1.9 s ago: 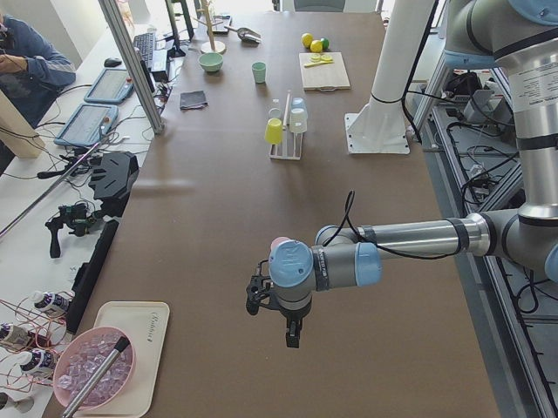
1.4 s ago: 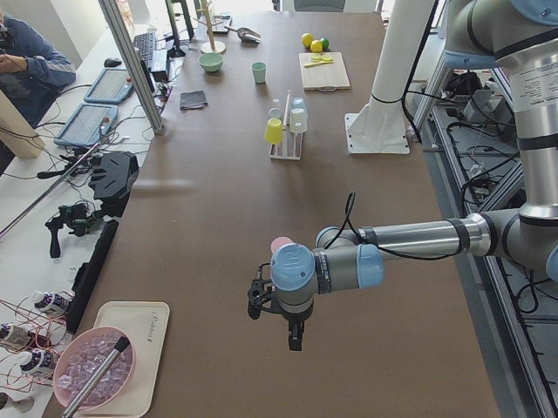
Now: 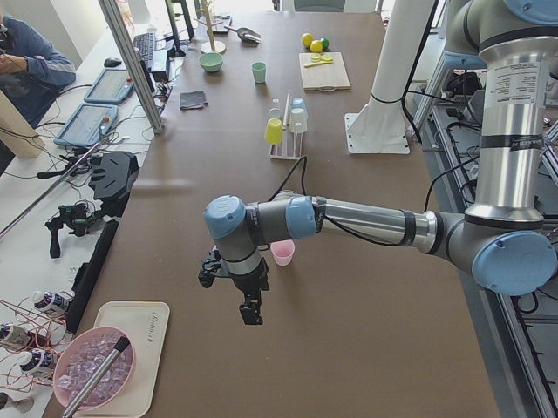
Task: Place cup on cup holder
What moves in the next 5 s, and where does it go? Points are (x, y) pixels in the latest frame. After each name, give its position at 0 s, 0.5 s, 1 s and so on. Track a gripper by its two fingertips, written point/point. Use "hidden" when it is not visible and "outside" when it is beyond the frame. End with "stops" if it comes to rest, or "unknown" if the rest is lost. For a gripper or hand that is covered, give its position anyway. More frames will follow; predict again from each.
robot's left gripper: (260, 323)/(267, 291) (235, 310)/(245, 283) (230, 293)/(241, 270) (238, 272)/(251, 251) (232, 264)/(250, 244) (227, 256)/(248, 238) (235, 247)/(252, 227) (247, 247)/(262, 227) (256, 250)/(272, 231) (259, 253)/(275, 234) (264, 254)/(280, 235)
robot's right gripper: (273, 10)/(275, 3) (273, 10)/(276, 3) (271, 10)/(273, 2) (256, 17)/(258, 9) (249, 35)/(248, 27) (241, 52)/(238, 44) (230, 63)/(227, 54) (226, 70)/(222, 61) (231, 74)/(225, 64) (236, 76)/(229, 67) (245, 79)/(237, 71)

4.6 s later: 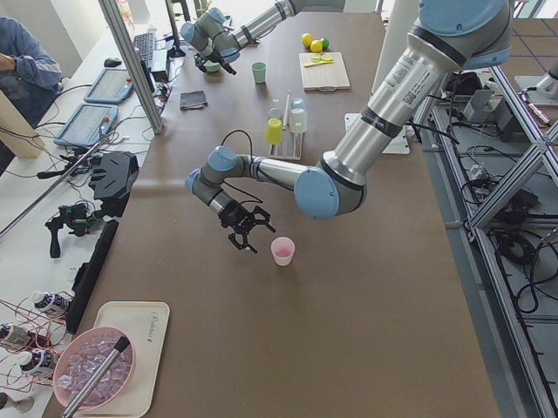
pink cup: (282, 251) (282, 251) (282, 251) (283, 251) (285, 251) (286, 252) (284, 247) (270, 239) (248, 229) (226, 219) (224, 208)
robot's left gripper: (259, 253)/(276, 234) (264, 255)/(281, 235) (269, 254)/(285, 235) (275, 257)/(291, 238) (281, 260)/(297, 241) (283, 261)/(298, 243) (284, 254)/(296, 241) (271, 246)/(283, 233) (234, 240)/(249, 230) (216, 230)/(233, 222) (212, 216)/(230, 212)
robot's right gripper: (238, 77)/(230, 68) (246, 79)/(238, 71) (249, 77)/(241, 70) (254, 79)/(245, 72) stops

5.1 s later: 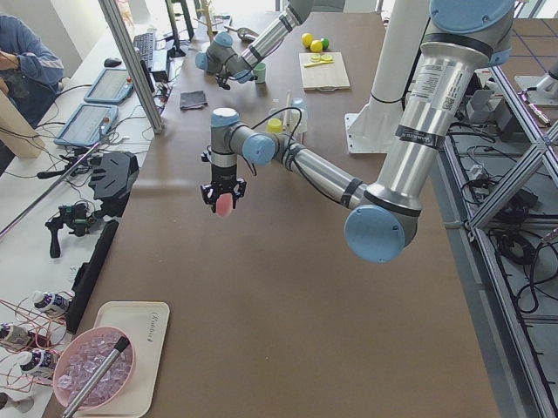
pink cup: (224, 205) (233, 173) (242, 141) (250, 114) (258, 104) (270, 100) (285, 102) (295, 104) (297, 106) stops
green cup: (259, 72) (259, 72) (259, 72) (259, 72) (259, 73) (256, 71) (251, 66) (244, 62) (234, 58) (225, 56) (220, 59)
robot's left gripper: (214, 213)/(232, 209) (222, 188)/(239, 187) (229, 153)/(246, 152) (245, 127)/(261, 125) (252, 115)/(267, 113) (260, 110)/(273, 106) (278, 111)/(291, 107) (288, 114)/(301, 110) (291, 117)/(304, 113) stops
robot's right gripper: (255, 78)/(246, 71) (256, 78)/(247, 71) (257, 78)/(248, 71) (259, 79)/(250, 72) (261, 79)/(252, 72) (261, 79)/(254, 74) (258, 74)/(251, 69) (245, 67)/(239, 61) (232, 59)/(226, 53) (217, 69)/(213, 62) (205, 67)/(201, 61)

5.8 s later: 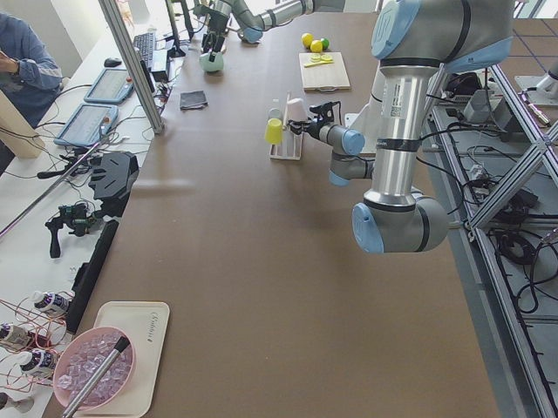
pink cup: (296, 111) (297, 121) (298, 130) (298, 132) (298, 132) hidden hidden hidden hidden (298, 132) (298, 132)
green cup: (212, 63) (234, 74) (256, 85) (263, 91) (267, 96) (271, 98) (274, 99) (275, 101) stops
robot's left gripper: (289, 122)/(301, 118) (288, 123)/(300, 119) (287, 124)/(304, 118) (287, 122)/(305, 116) (281, 122)/(298, 117) (247, 141)/(266, 137) (219, 187)/(239, 180) (222, 240)/(236, 219) (235, 268)/(240, 240) (246, 275)/(247, 246) (257, 287)/(256, 257)
robot's right gripper: (210, 62)/(203, 61) (230, 71)/(220, 72) (257, 83)/(245, 86) (271, 84)/(258, 89) (269, 90)/(256, 94) (273, 96)/(260, 100) (277, 95)/(264, 99) (277, 95)/(265, 99) (279, 90)/(262, 95) (263, 78)/(246, 82) (216, 62)/(205, 60)

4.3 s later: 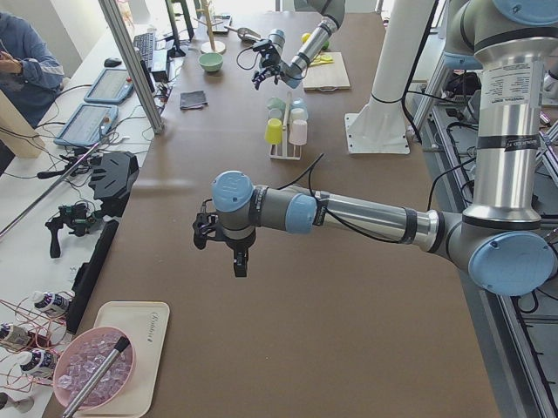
robot's left gripper: (242, 271)/(244, 242) (255, 284)/(254, 254) (257, 289)/(256, 258) (264, 295)/(261, 264) (263, 296)/(260, 264) (263, 293)/(260, 262) (261, 290)/(259, 259) (258, 282)/(257, 251) (265, 305)/(260, 273) (245, 316)/(241, 284) (239, 322)/(234, 289)
robot's right gripper: (274, 85)/(256, 90) (234, 67)/(219, 67) (204, 65)/(198, 60) (211, 65)/(210, 57) (242, 52)/(244, 42) (274, 32)/(274, 21) (279, 20)/(278, 11) (269, 16)/(270, 9) (267, 10)/(269, 4) stops

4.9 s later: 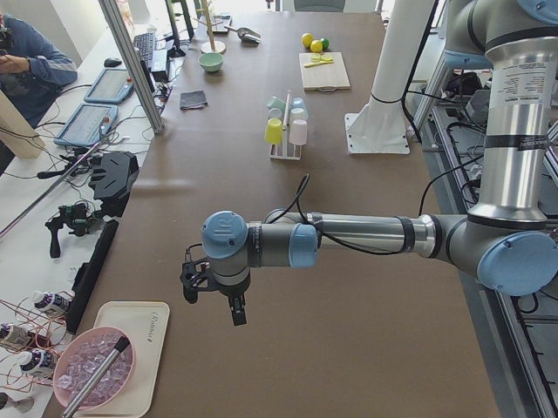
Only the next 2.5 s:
robot's left gripper: (239, 318)/(235, 285) (238, 333)/(235, 300) (240, 325)/(239, 293) (239, 312)/(238, 279) (237, 305)/(235, 273) (236, 301)/(234, 269)

